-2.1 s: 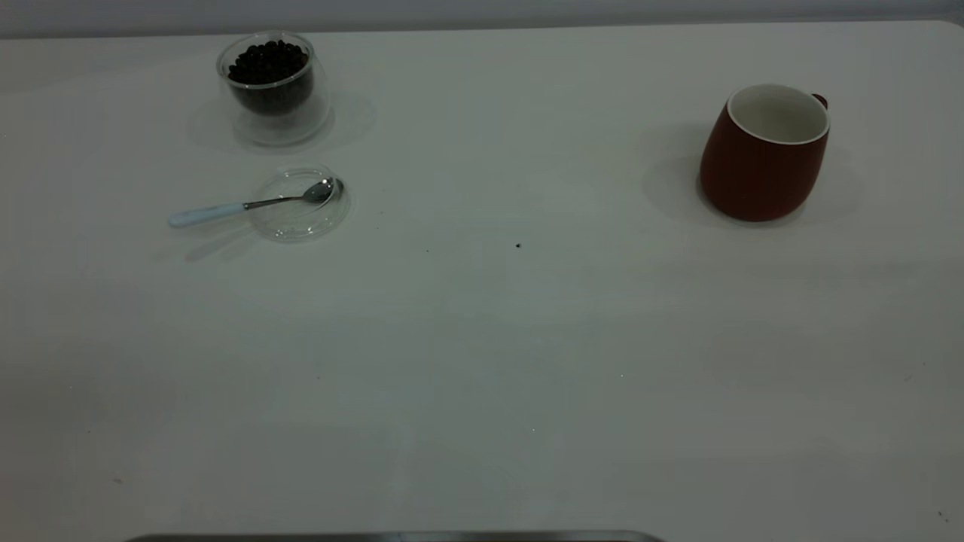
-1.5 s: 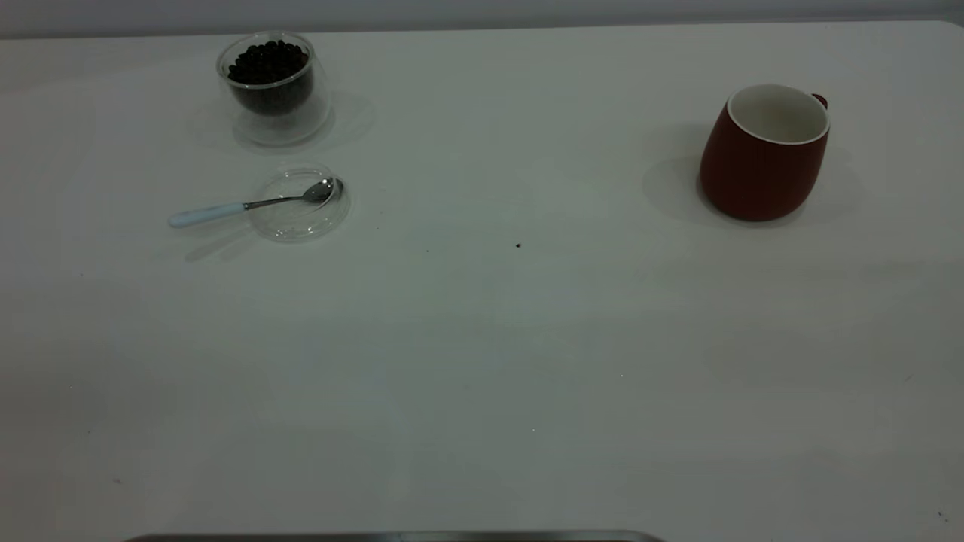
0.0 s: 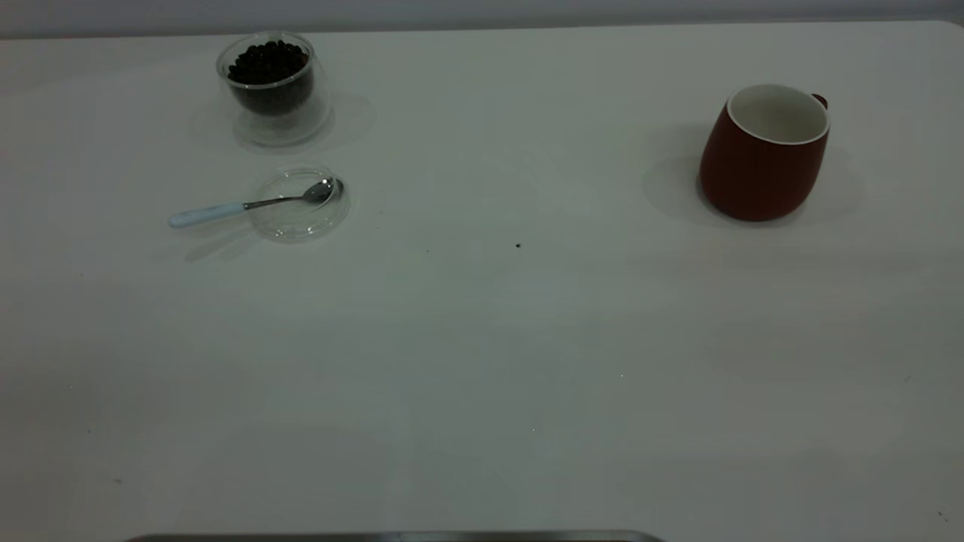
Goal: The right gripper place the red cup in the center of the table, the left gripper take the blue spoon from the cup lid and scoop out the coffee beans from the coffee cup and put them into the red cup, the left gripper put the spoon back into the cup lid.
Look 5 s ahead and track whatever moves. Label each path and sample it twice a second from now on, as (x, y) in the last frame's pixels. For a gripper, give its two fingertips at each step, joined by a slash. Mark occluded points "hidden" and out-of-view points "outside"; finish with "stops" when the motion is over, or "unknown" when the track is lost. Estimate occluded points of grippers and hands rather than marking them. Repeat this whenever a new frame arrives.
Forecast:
red cup: (764, 152) (764, 152) (764, 152) (764, 152) (764, 152) (734, 155) (636, 162) (546, 166) stops
robot's right gripper: outside outside outside (941, 147)/outside (869, 164)/(891, 114) (814, 168)/(827, 117) (686, 169)/(700, 117) (553, 154)/(583, 107) (586, 48)/(627, 12) outside outside

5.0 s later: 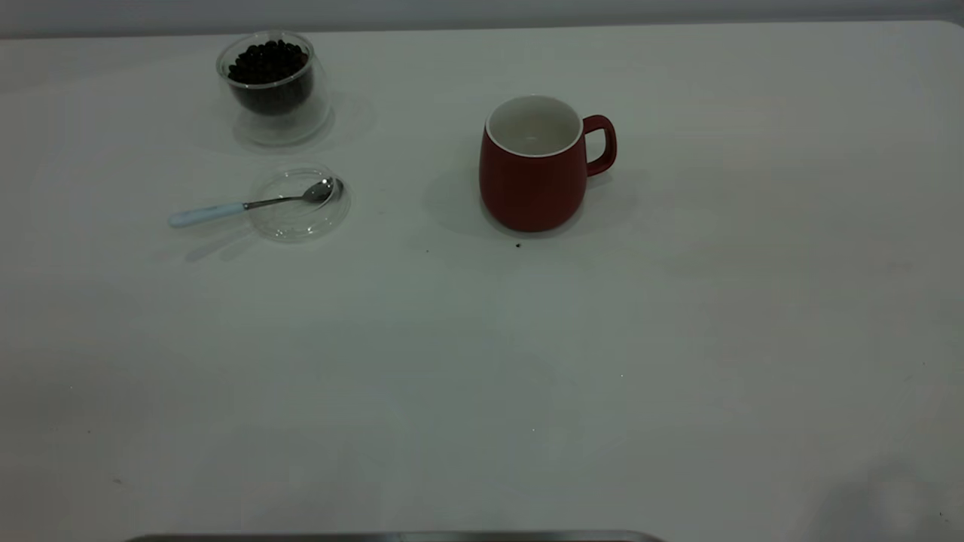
robot's left gripper: outside outside outside outside outside outside outside outside outside (1, 190)/(36, 137) (100, 231)/(120, 182)

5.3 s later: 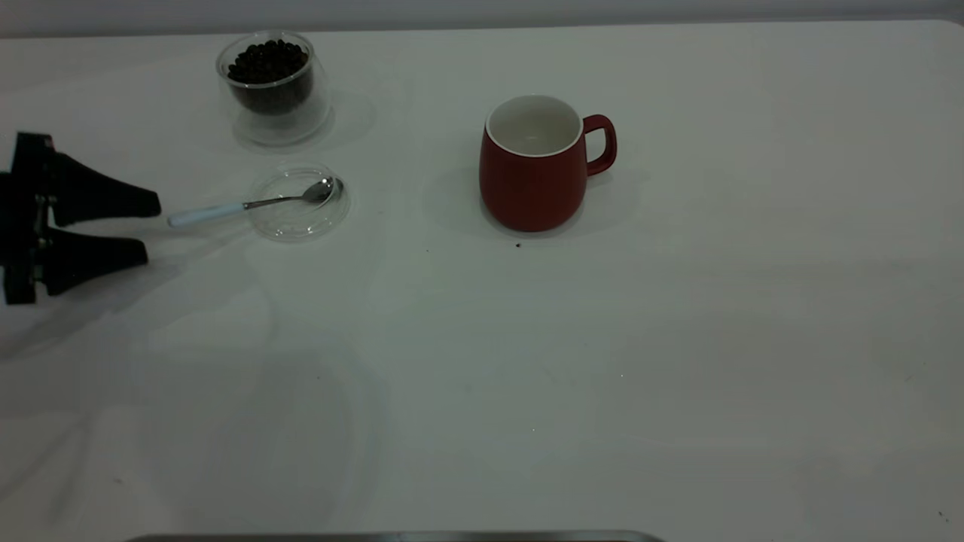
blue-handled spoon: (255, 205) (255, 205) (255, 205) (256, 204) (255, 201) (254, 196) (220, 185) (165, 116) (142, 3) (180, 35) (196, 53)
robot's left gripper: (138, 253)/(150, 204) (158, 248)/(162, 199) (163, 234)/(166, 185) (201, 223)/(207, 177) (204, 210)/(207, 192) (205, 206)/(206, 196) (159, 201)/(158, 190) (101, 139)/(99, 127) (72, 7)/outside (116, 24)/(121, 20) (141, 46)/(146, 43)

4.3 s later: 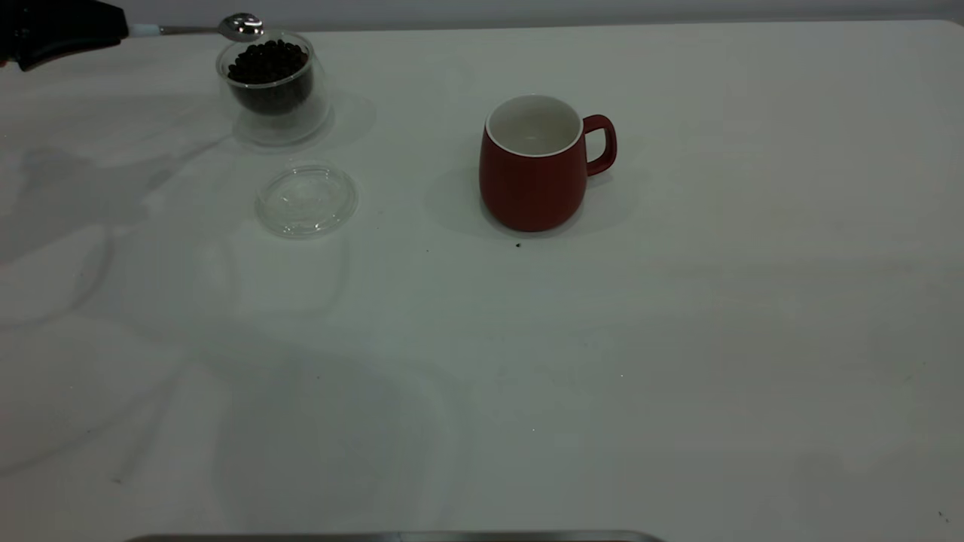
blue-handled spoon: (173, 30) (192, 43) (203, 69) (209, 75) (212, 71) (215, 67) (219, 71) (221, 67) (197, 56) (193, 35) (198, 19)
spoonful of coffee beans: (271, 63) (271, 63) (271, 63) (271, 63) (273, 63) (274, 63) (275, 64) (277, 61) (261, 46) (262, 22) (270, 4)
robot's left gripper: (109, 25)/(113, 19) (136, 38)/(141, 36) (151, 69)/(157, 65) (157, 75)/(161, 67) (159, 75)/(161, 63) (161, 70)/(163, 57) (166, 78)/(167, 66) (169, 71)/(170, 58) (137, 62)/(137, 49) (134, 43)/(132, 30) (134, 30)/(131, 16)

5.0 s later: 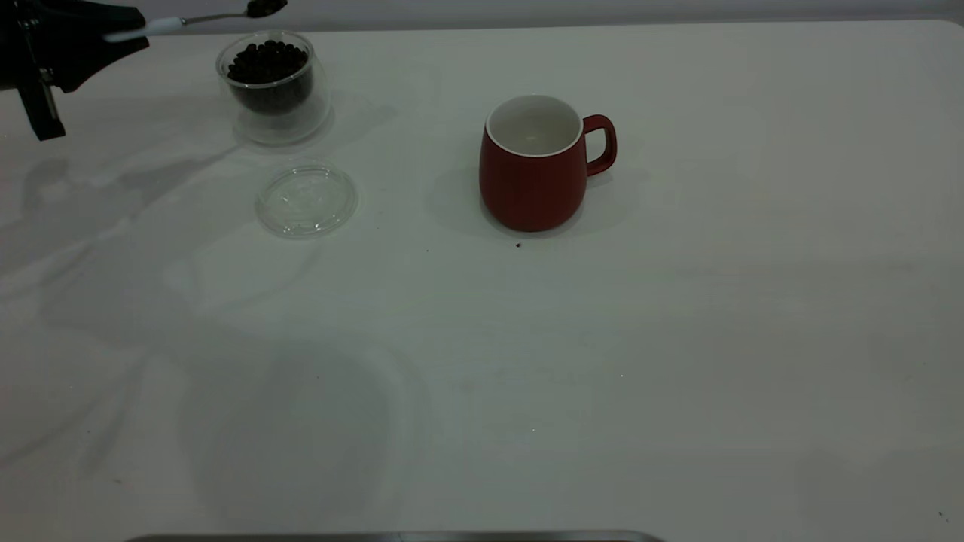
blue-handled spoon: (194, 20) (241, 18) (288, 18) (353, 40) (418, 62) (452, 78) (458, 82) (459, 87) (461, 85) (414, 83) (288, 111)
spoonful of coffee beans: (267, 4) (314, 4) (362, 5) (428, 31) (493, 57) (525, 75) (533, 97) hidden hidden hidden hidden
robot's left gripper: (134, 31)/(132, 17) (155, 24)/(152, 10) (232, 29)/(230, 14) (307, 44)/(306, 30) (367, 67)/(368, 53) (395, 80)/(398, 68) (399, 82)/(402, 73) (399, 81)/(403, 75) (401, 97)/(404, 94) (379, 60)/(380, 52) (212, 116)/(212, 105)

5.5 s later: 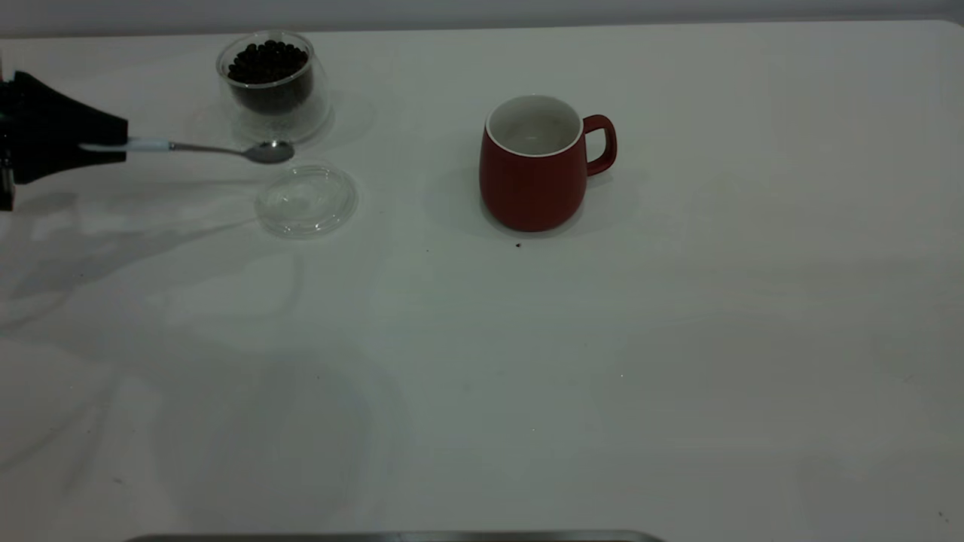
blue-handled spoon: (187, 148) (224, 167) (253, 181) (273, 187) (286, 189) stops
clear cup lid: (306, 200) (306, 200) (316, 198) (327, 195) stops
robot's left gripper: (115, 146)/(116, 135) (150, 188)/(151, 177) (198, 184)/(200, 174) (206, 190)/(209, 180) (229, 196)/(233, 180) (194, 208)/(214, 171) outside outside outside outside outside

